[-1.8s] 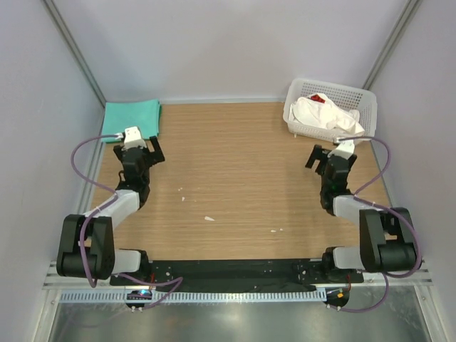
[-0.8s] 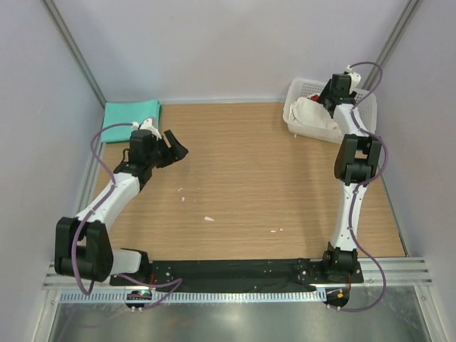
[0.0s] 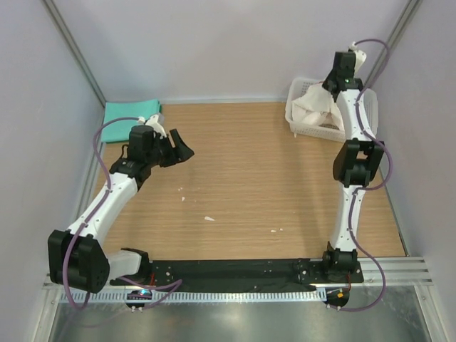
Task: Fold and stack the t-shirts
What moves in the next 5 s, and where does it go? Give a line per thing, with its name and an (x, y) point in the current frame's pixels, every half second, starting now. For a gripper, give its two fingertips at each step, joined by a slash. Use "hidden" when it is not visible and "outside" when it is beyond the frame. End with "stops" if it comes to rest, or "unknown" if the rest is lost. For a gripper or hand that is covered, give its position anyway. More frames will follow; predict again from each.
white t-shirt with red Coca-Cola print: (321, 107) (286, 159) (252, 211) (244, 222) (244, 222) (244, 222) (244, 222) (244, 222) (244, 221) (229, 161) (210, 122)
robot's left gripper: (180, 156)/(193, 152) (176, 163)/(193, 158) (176, 186)/(192, 181) (182, 188)/(199, 182) (177, 191)/(187, 187) (179, 193)/(184, 190) (182, 191)/(182, 191) (181, 187)/(181, 187) (180, 185)/(180, 185) (149, 96)/(149, 96) (117, 62)/(117, 62)
robot's right gripper: (329, 84)/(329, 84) (296, 67)/(316, 76) (262, 191)/(279, 193) (271, 192)/(292, 195) (283, 187)/(296, 189) (280, 189)/(293, 191) (282, 189)/(293, 189) (281, 187)/(290, 187) (286, 184)/(286, 184) (301, 119)/(301, 119) (325, 91)/(325, 91)

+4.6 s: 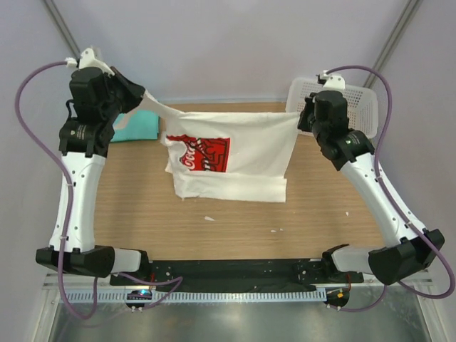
white t-shirt with red Coca-Cola print: (227, 151) (210, 123) (210, 137) (220, 171) (234, 188) (242, 182) (242, 182) (236, 171) stops
robot's left gripper: (143, 87)/(143, 87) (112, 60)/(112, 60) (22, 48)/(22, 48) (121, 50)/(121, 50) (188, 101)/(198, 106) (165, 131)/(179, 131) (189, 201)/(197, 198) (183, 173)/(188, 170) (160, 193)/(172, 185) (164, 220)/(175, 209) (169, 213)/(169, 213)
robot's right gripper: (304, 113)/(304, 113) (331, 91)/(331, 91) (398, 85)/(398, 85) (337, 100)/(337, 100) (320, 116)/(320, 116) (303, 127)/(321, 129) (278, 183)/(294, 184) (282, 181)/(301, 183) (288, 193)/(305, 197) (300, 215)/(311, 225) (302, 222)/(302, 222)

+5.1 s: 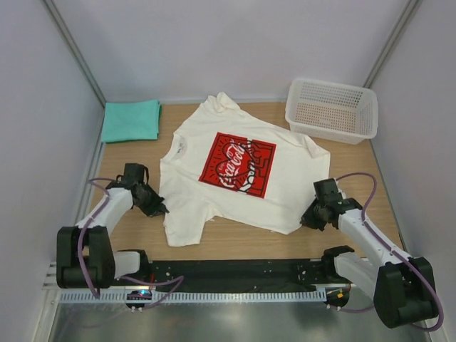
white t-shirt with red Coca-Cola print: (235, 169) (238, 161) stops
robot's left gripper: (167, 211)/(167, 211) (170, 171)/(170, 171) (165, 174)/(176, 166) (166, 182)/(172, 178) (164, 180)/(169, 176) (162, 183)/(167, 179) (160, 183)/(165, 179) (156, 184)/(162, 177) (157, 176)/(162, 171) (157, 166)/(161, 163) (161, 166)/(164, 164)
robot's right gripper: (302, 223)/(302, 223) (288, 182)/(293, 185) (285, 183)/(294, 187) (283, 193)/(292, 198) (277, 199)/(286, 194) (282, 199)/(287, 194) (282, 199)/(285, 196) (286, 198)/(287, 197) (283, 186)/(283, 186) (282, 193)/(282, 193) (282, 193)/(282, 193)

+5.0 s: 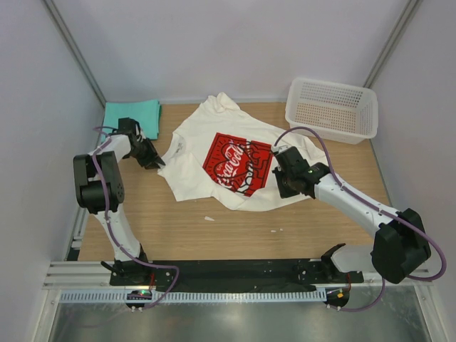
white t-shirt with red Coca-Cola print: (239, 158) (239, 158) (239, 158) (239, 157) (225, 138) (208, 119) (172, 136) (205, 185) (246, 188) (232, 144) (222, 154)
robot's left gripper: (161, 166)/(164, 164) (161, 168)/(165, 164) (162, 168)/(165, 164) (164, 159)/(164, 159) (159, 123)/(159, 123) (114, 33)/(114, 33) (24, 12)/(24, 12) outside (197, 104)/(197, 104) (171, 40)/(171, 40) (16, 8)/(16, 8)
robot's right gripper: (282, 193)/(282, 193) (282, 194)/(283, 194) (282, 194)/(282, 194) (282, 194)/(282, 194) (289, 171)/(289, 171) (310, 118)/(310, 118) (361, 126)/(362, 126) (314, 128)/(314, 128) (326, 147)/(327, 147) (327, 120)/(327, 120) (403, 116)/(404, 116)

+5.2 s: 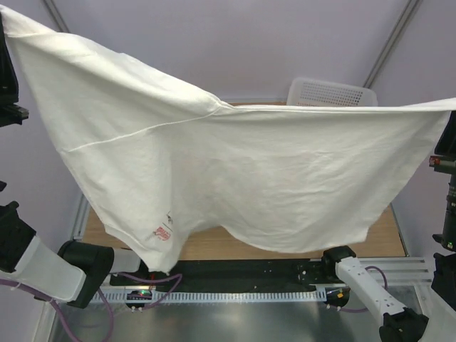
white t-shirt with red Coca-Cola print: (217, 158) (212, 158) (213, 158) (216, 174) (227, 200) (237, 204) (233, 192) (228, 184) (224, 175) (202, 128) (194, 145)
robot's left gripper: outside outside outside outside (167, 37)/(167, 37) (196, 112)/(196, 112) (177, 95)/(177, 95) (155, 97)/(155, 97) (158, 98)/(158, 98) (101, 2)/(101, 2) outside
robot's right gripper: outside (399, 57)/(400, 57) (455, 80)/outside outside (323, 96)/(324, 96) (312, 134)/(312, 134) (311, 118)/(311, 118) (305, 119)/(306, 119) (304, 118)/(305, 118) (338, 77)/(338, 77) (412, 96)/(413, 96)

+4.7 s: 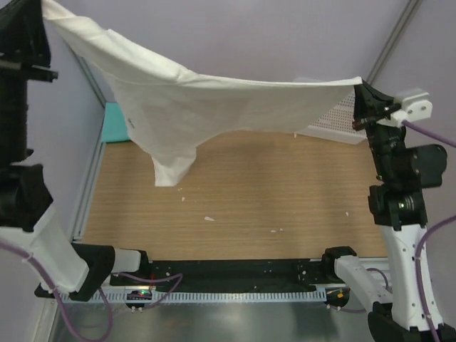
white t-shirt with red Coca-Cola print: (187, 100) (198, 168) (226, 204) (236, 212) (232, 193) (231, 192) (231, 196) (233, 201) stops
robot's left gripper: outside outside (177, 56)/(177, 56) (189, 112)/(189, 112) (163, 93)/(163, 93) (157, 94)/(157, 94) (161, 120)/(161, 120) (161, 154)/(161, 154) (158, 175)/(158, 175) (156, 180)/(156, 180) (159, 184)/(159, 184)
robot's right gripper: (359, 78)/(360, 78) (412, 96)/(412, 96) (321, 101)/(321, 101) (309, 137)/(309, 137) (305, 125)/(306, 125) (302, 122)/(302, 122) (301, 127)/(301, 127) (304, 136)/(304, 136) (307, 144)/(308, 144) (308, 156)/(308, 156) (308, 160)/(309, 160)

